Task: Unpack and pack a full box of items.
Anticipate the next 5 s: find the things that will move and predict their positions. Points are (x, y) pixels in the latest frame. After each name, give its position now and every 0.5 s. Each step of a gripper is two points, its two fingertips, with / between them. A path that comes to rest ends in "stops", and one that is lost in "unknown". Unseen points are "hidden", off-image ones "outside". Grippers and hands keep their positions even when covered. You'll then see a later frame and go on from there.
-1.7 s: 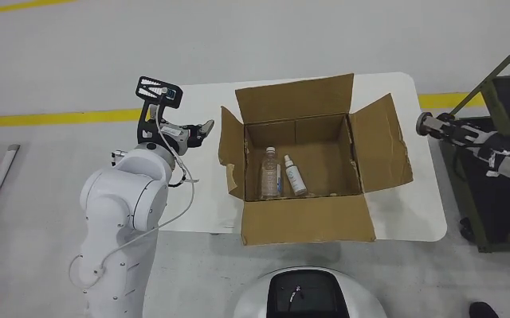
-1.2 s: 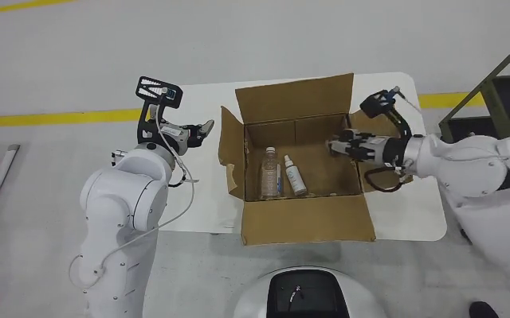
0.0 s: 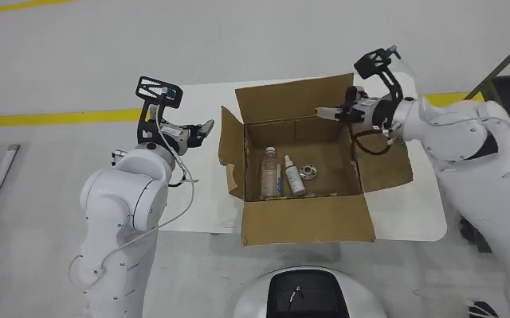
robot's left gripper: (156, 108)/(216, 125) (156, 108)/(216, 125) (156, 108)/(216, 125) (156, 108)/(216, 125) (156, 108)/(216, 125) (159, 110)/(217, 127) (211, 139)/(224, 147) (257, 133)/(257, 134) (281, 156)/(281, 156) (283, 168)/(284, 168) (278, 157)/(278, 158)
robot's right gripper: (316, 113)/(350, 97) (451, 70)/(466, 69) (460, 86)/(460, 86) (423, 119)/(423, 119) (376, 131)/(376, 130) (331, 159)/(331, 158) (358, 117)/(359, 117) (375, 89)/(375, 89) (349, 78)/(349, 78) (347, 76)/(347, 76) (348, 85)/(348, 85)

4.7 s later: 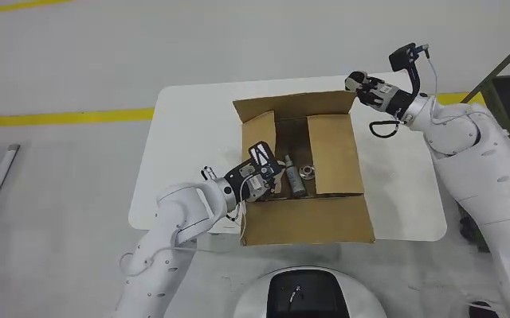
robot's left gripper: (284, 167)/(284, 168) (263, 143)/(263, 143) (266, 153)/(266, 154) (271, 161)/(271, 162) (270, 161)/(270, 162) (217, 145)/(249, 180) (194, 140)/(235, 179) (196, 143)/(237, 182) (212, 180)/(228, 205) (234, 224)/(235, 224) (251, 220)/(251, 220)
robot's right gripper: (344, 81)/(345, 81) (348, 86)/(348, 86) (345, 85)/(345, 85) (342, 82)/(343, 82) (330, 99)/(330, 99) (321, 118)/(321, 118) (328, 126)/(328, 126) (327, 141)/(328, 141) (324, 141)/(325, 141) stops

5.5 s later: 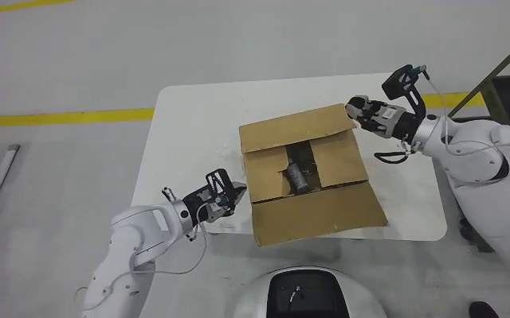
cardboard box: (307, 169) (307, 169) (307, 169) (304, 164) (302, 160) stops
robot's left gripper: (246, 187)/(246, 188) (242, 222)/(242, 222) (253, 226)/(253, 227) (250, 209)/(250, 210) (251, 185)/(251, 185) (252, 186)/(252, 186) (245, 178)/(246, 180) (204, 162)/(230, 191) (201, 164)/(233, 201) (205, 157)/(240, 186) (197, 144)/(240, 164)
robot's right gripper: (345, 107)/(345, 107) (380, 100)/(381, 100) (369, 149)/(369, 149) (358, 162)/(358, 162) (386, 118)/(386, 118) (327, 123)/(327, 122) (313, 132)/(313, 132) stops

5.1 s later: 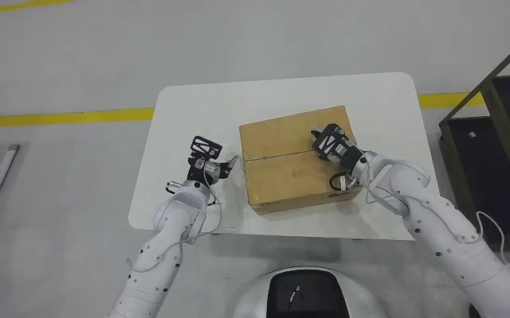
clear tape strip: (233, 154) (233, 156) (234, 158) (235, 158) (238, 151) (245, 145) (257, 139) (274, 139) stops
robot's left gripper: (195, 140)/(239, 159) (198, 144)/(237, 169) (216, 157)/(249, 189) (210, 143)/(248, 168) (202, 131)/(246, 151) (204, 107)/(252, 132) (229, 91)/(275, 122) (268, 91)/(311, 131) (302, 90)/(341, 135) (262, 86)/(308, 125) (198, 112)/(246, 139)
robot's right gripper: (311, 133)/(311, 133) (311, 133)/(312, 132) (311, 132)/(311, 132) (307, 134)/(307, 134) (306, 133)/(306, 133) (311, 128)/(312, 128) (362, 92)/(362, 92) (403, 90)/(403, 90) (430, 95)/(430, 95) (395, 105)/(418, 95) (364, 114)/(410, 88)

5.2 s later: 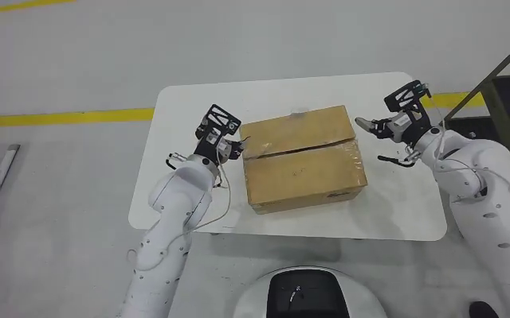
robot's left gripper: (206, 111)/(251, 140) (231, 105)/(270, 139) (260, 106)/(296, 145) (297, 105)/(331, 151) (254, 99)/(296, 139) (172, 130)/(220, 155) (158, 137)/(209, 159) stops
robot's right gripper: (354, 122)/(399, 96) (371, 121)/(421, 98) (382, 119)/(435, 98) (411, 116)/(469, 98) (399, 116)/(453, 94) (349, 121)/(390, 87) (344, 115)/(384, 81) (288, 129)/(312, 90) (278, 131)/(285, 111) (278, 133)/(284, 115) (282, 105)/(282, 105)

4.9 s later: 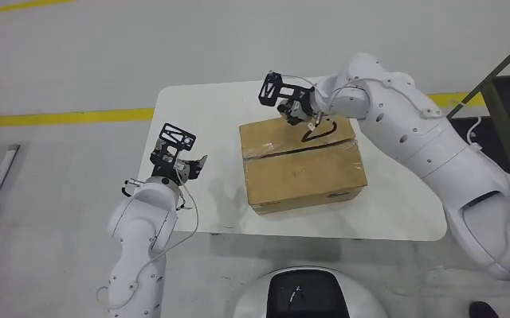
clear tape strip: (271, 137) (274, 123) (281, 133) (286, 140) (291, 140) (292, 144) (293, 147) stops
robot's left gripper: (158, 137)/(209, 159) (158, 137)/(209, 159) (170, 135)/(219, 157) (217, 137)/(219, 138) (228, 139)/(228, 140) (236, 139)/(236, 140) (248, 144)/(249, 145) (263, 150)/(263, 150) (265, 153)/(266, 154) (265, 153)/(265, 153) (251, 142)/(277, 164)
robot's right gripper: (282, 115)/(282, 114) (289, 83)/(289, 83) (310, 106)/(311, 105) (320, 123)/(320, 123) (332, 117)/(332, 117) (330, 127)/(331, 126) (331, 133)/(332, 132) (334, 136)/(334, 136) (334, 136)/(334, 136) (330, 128)/(346, 106) (364, 96)/(407, 80)

